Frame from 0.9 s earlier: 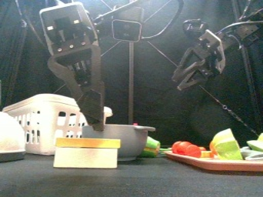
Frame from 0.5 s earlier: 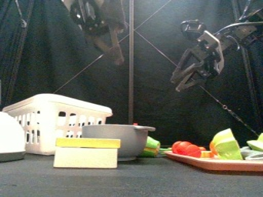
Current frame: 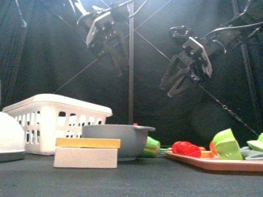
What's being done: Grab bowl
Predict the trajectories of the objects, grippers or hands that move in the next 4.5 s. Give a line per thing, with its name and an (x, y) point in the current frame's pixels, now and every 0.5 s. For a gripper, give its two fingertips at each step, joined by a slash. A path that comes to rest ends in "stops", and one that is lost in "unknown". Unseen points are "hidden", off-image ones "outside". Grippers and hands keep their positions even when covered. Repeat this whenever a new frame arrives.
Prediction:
gray bowl with handle: (116, 141) (116, 141) (116, 141) (116, 141) (116, 141) (116, 141) (116, 141) (116, 141) (121, 141) (120, 136)
robot's left gripper: (118, 75)/(126, 69) (111, 80)/(114, 76) (91, 54)/(84, 43) (86, 58)/(79, 48) (85, 61)/(78, 51) (85, 62)/(77, 53) stops
robot's right gripper: (161, 85)/(170, 94) (141, 77)/(152, 93) (137, 87)/(156, 105) (133, 87)/(158, 99) (123, 111)/(150, 120) (128, 125)/(154, 133) (130, 130)/(156, 137) (131, 133)/(156, 140) (138, 135)/(150, 139) (139, 133)/(142, 134)

